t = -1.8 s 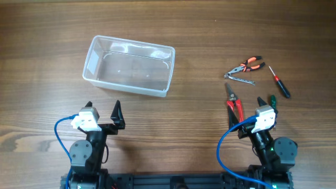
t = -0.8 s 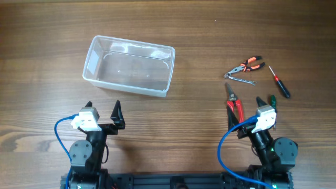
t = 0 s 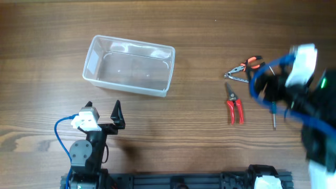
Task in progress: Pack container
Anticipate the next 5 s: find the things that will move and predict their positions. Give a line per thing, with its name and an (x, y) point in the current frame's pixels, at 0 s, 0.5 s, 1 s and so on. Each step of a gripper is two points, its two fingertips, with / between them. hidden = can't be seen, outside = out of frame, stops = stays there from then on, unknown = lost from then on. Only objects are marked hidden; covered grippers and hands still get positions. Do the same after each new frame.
clear plastic container: (129, 66) (129, 66) (129, 66) (138, 68) (162, 70) (173, 70) stops
robot's right gripper: (249, 63)/(280, 58) (208, 33)/(233, 36) (162, 65)/(183, 66) (181, 83)/(189, 84) (201, 78)/(211, 77) (204, 69)/(217, 66) (274, 40)/(299, 50) (268, 68)/(291, 81) (254, 56)/(267, 72) (248, 67)/(252, 79) (255, 73)/(258, 84)

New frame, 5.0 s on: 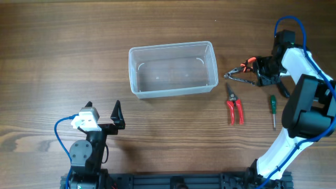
orange and black pliers: (247, 66) (244, 62) (244, 62) (244, 62) (244, 62) (244, 62) (244, 66) (245, 71) (237, 68) (206, 49) (183, 52)
small silver wrench: (240, 79) (235, 78) (234, 78) (234, 78) (234, 78) (234, 78) (234, 79) (236, 83) (238, 89) stops
robot's right gripper: (255, 73)/(258, 84) (246, 62)/(250, 75) (248, 56)/(253, 68) (257, 61)/(261, 70) (257, 57)/(261, 66) (249, 57)/(253, 65) (251, 66)/(253, 70) (250, 68)/(255, 75) (253, 69)/(255, 71) (247, 13)/(249, 14) (172, 44)/(173, 42)

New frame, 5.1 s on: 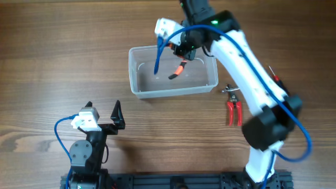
orange and black pliers: (181, 59) (184, 66) (178, 67) stops
red and black screwdriver: (280, 82) (280, 82) hidden (280, 82) (280, 82) (280, 82) (273, 70) (240, 16) (160, 64) (160, 68) (160, 72)
robot's right gripper: (174, 49)/(174, 46) (174, 56)/(180, 40) (215, 30)/(238, 22) (278, 58)/(300, 65) (275, 72)/(292, 73) (273, 79)/(285, 80) (279, 84)/(281, 85) (233, 22)/(236, 22) (157, 66)/(157, 64) (157, 63)/(167, 45) (272, 40)/(297, 44)

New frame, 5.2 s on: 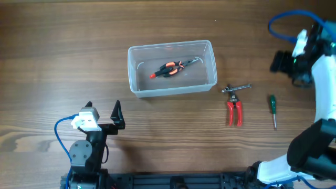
green screwdriver: (274, 111) (273, 112) (269, 107) (242, 87) (184, 55) (188, 72) (196, 67) stops
small silver wrench: (237, 88) (237, 88) (237, 88) (237, 88) (237, 88) (237, 88) (237, 88) (237, 88) (236, 88) (236, 72) (235, 41)
robot's right gripper: (270, 71)/(291, 78) (262, 97)/(277, 103) (269, 102)/(270, 102) (269, 52)/(270, 53) (176, 56)/(178, 53) (175, 72)/(182, 54) (242, 31)/(268, 35) (235, 81)/(242, 95) (238, 87)/(242, 98) (237, 89)/(238, 93) (238, 52)/(239, 53)

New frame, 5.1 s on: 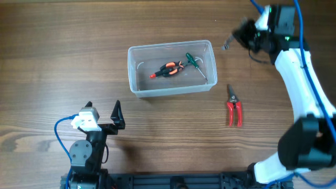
small silver wrench: (235, 35) (192, 45) (175, 69) (176, 71) (178, 72) stops
red-handled snips: (234, 106) (234, 106) (234, 106) (234, 106) (234, 106) (235, 105) (236, 105) (239, 93) (197, 65) (168, 74) (170, 81)
robot's right gripper: (232, 32)/(233, 32) (164, 56)/(165, 56) (173, 63)/(184, 40) (250, 72)/(272, 86) (245, 110)/(260, 118) (239, 112)/(251, 116) (238, 114)/(246, 117) (238, 113)/(240, 114) (201, 50)/(203, 49) (175, 74)/(180, 59) (239, 32)/(283, 13)

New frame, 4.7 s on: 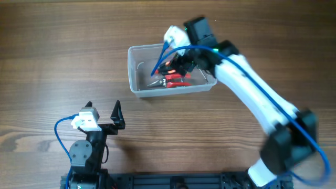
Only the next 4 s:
robot's right gripper: (174, 61)/(190, 38) (270, 58)/(321, 46) (269, 93)/(313, 83) (259, 97)/(289, 100) (238, 103)/(263, 105) stops

